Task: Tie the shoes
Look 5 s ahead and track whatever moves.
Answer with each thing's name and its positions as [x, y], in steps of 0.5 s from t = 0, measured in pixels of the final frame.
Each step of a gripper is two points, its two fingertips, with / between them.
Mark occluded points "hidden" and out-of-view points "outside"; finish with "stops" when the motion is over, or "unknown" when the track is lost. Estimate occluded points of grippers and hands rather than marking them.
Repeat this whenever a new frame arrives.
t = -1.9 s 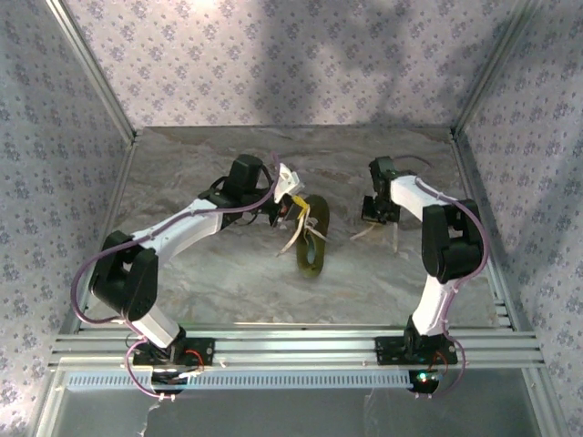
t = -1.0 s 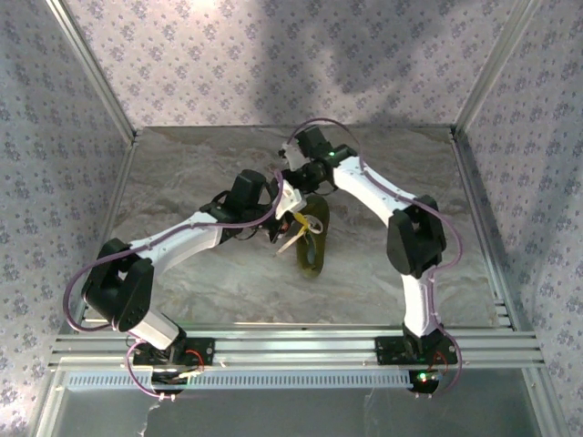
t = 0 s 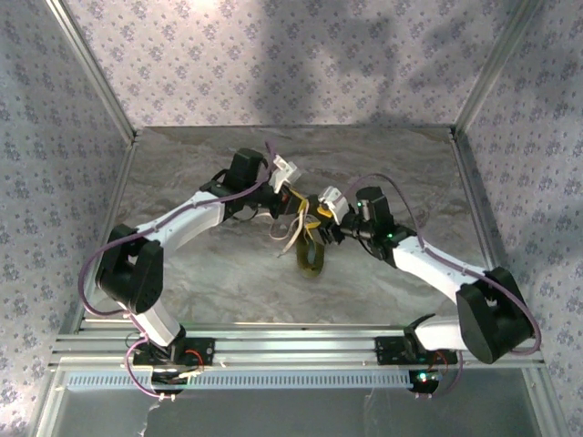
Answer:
robot's left gripper: [305, 204]/[305, 204] [306, 203]/[306, 203] [297, 203]/[301, 207] [262, 206]/[265, 218] [264, 208]/[265, 219] [262, 220]/[262, 221] [251, 215]/[251, 215] [273, 222]/[273, 222] [336, 255]/[336, 255] [355, 257]/[355, 257] [363, 265]/[363, 265]
robot's right gripper: [307, 225]/[318, 211] [298, 211]/[302, 205] [301, 208]/[301, 208] [301, 210]/[301, 210] [301, 213]/[301, 213] [301, 215]/[301, 215] [301, 213]/[301, 213] [302, 202]/[302, 202] [297, 208]/[297, 208] stops

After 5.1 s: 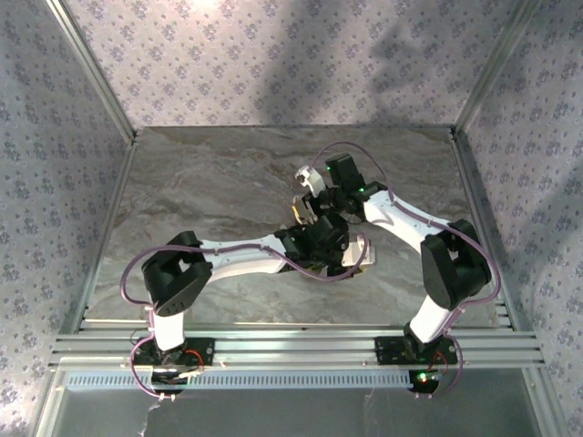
cream shoelace: hidden hidden [325, 251] [320, 247] [315, 244] [311, 240] [311, 240] [308, 236] [310, 234] [314, 235] [315, 235]
robot's left gripper: [363, 267]/[363, 267] [358, 257]/[360, 271] [305, 221]/[312, 235] [254, 211]/[266, 218] [278, 213]/[284, 220] [296, 204]/[300, 214] [293, 204]/[297, 211] [287, 204]/[293, 213] [291, 207]/[299, 219] [302, 214]/[308, 225] [304, 215]/[310, 226]
robot's right gripper: [294, 208]/[294, 208] [298, 213]/[298, 213] [295, 215]/[297, 213] [287, 216]/[296, 208] [321, 249]/[331, 243] [323, 250]/[331, 245] [322, 251]/[326, 249] [324, 240]/[324, 240] [319, 228]/[319, 228] [314, 225]/[314, 225] [312, 225]/[312, 225]

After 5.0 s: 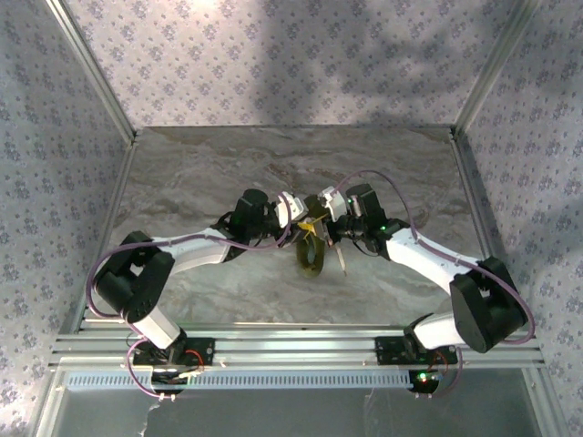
robot's left gripper: [304, 215]/[310, 226] [309, 225]/[309, 225] [303, 226]/[303, 226] [303, 228]/[303, 228] [304, 226]/[304, 226] [308, 218]/[308, 218] [311, 220]/[311, 220] stops
robot's right gripper: [312, 225]/[312, 225] [312, 225]/[312, 225] [317, 223]/[324, 219] [320, 228]/[327, 227] [319, 227]/[321, 227] [319, 215]/[319, 215] [317, 217]/[317, 217] [313, 218]/[318, 216] [332, 217]/[335, 217] [318, 221]/[321, 221] [314, 222]/[317, 222]

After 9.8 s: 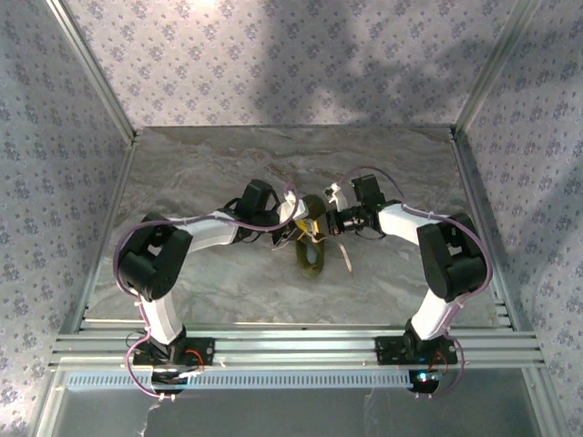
robot's left gripper: [305, 227]/[306, 230] [301, 220]/[303, 227] [308, 216]/[310, 225] [311, 225]/[311, 225] [312, 235]/[312, 237] [303, 218]/[309, 248] [275, 194]/[292, 222] [275, 213]/[287, 229] [291, 225]/[296, 233] [291, 232]/[291, 232] [317, 241]/[317, 241]
robot's right gripper: [314, 226]/[314, 226] [314, 225]/[314, 225] [315, 226]/[315, 226] [318, 224]/[318, 224] [313, 204]/[313, 204] [311, 208]/[311, 208] [311, 206]/[311, 206] [310, 206]/[310, 206] [310, 206]/[310, 206] [307, 195]/[307, 195] [295, 193]/[295, 193]

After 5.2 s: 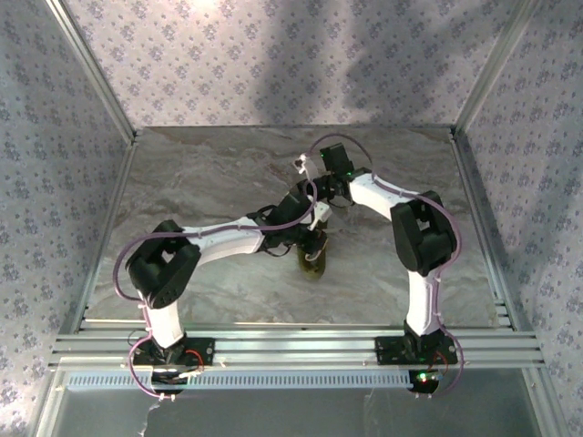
robot's left gripper: [325, 241]/[325, 241] [328, 242]/[328, 242] [312, 225]/[324, 231] [286, 209]/[298, 219] [264, 213]/[275, 223] [260, 207]/[270, 219] [264, 207]/[271, 225] [275, 206]/[278, 226] [287, 214]/[288, 224] [278, 216]/[278, 216] [271, 221]/[271, 221]
robot's right gripper: [288, 197]/[288, 197] [277, 203]/[277, 203] [284, 189]/[293, 187] [321, 207]/[331, 198] [326, 233]/[331, 214] [328, 234]/[330, 215] [327, 221]/[327, 220] [330, 219]/[330, 219] [331, 221]/[331, 221] [335, 224]/[335, 224] [337, 226]/[337, 226]

